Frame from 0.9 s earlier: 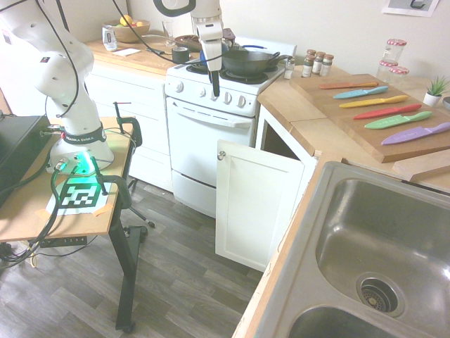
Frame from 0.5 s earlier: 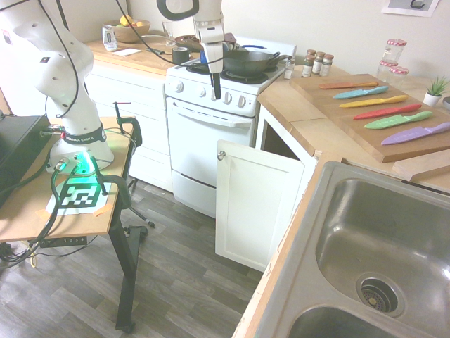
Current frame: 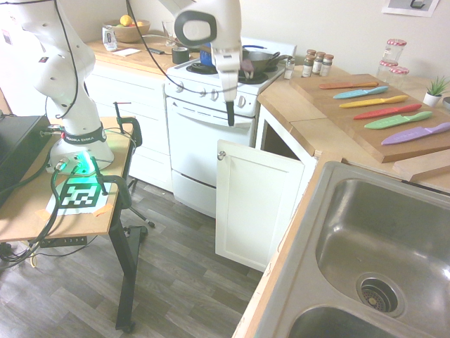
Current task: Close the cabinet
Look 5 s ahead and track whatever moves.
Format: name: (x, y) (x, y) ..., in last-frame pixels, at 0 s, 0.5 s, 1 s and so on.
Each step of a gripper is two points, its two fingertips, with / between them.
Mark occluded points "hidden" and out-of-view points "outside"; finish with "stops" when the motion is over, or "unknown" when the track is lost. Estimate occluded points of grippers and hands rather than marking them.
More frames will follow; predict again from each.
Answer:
white cabinet door: (255, 209) (255, 209) (255, 209) (255, 209) (255, 209) (255, 209) (255, 209) (255, 209) (255, 208) (260, 203) (268, 199)
gripper: (231, 122)/(230, 112) (240, 154)/(240, 140) (247, 168)/(246, 155) (245, 178)/(243, 164) (246, 177)/(244, 165) (246, 173)/(245, 167) (247, 168)/(247, 168) (246, 163)/(246, 163) (248, 154)/(248, 154) (256, 149)/(256, 149) (265, 141)/(265, 141)

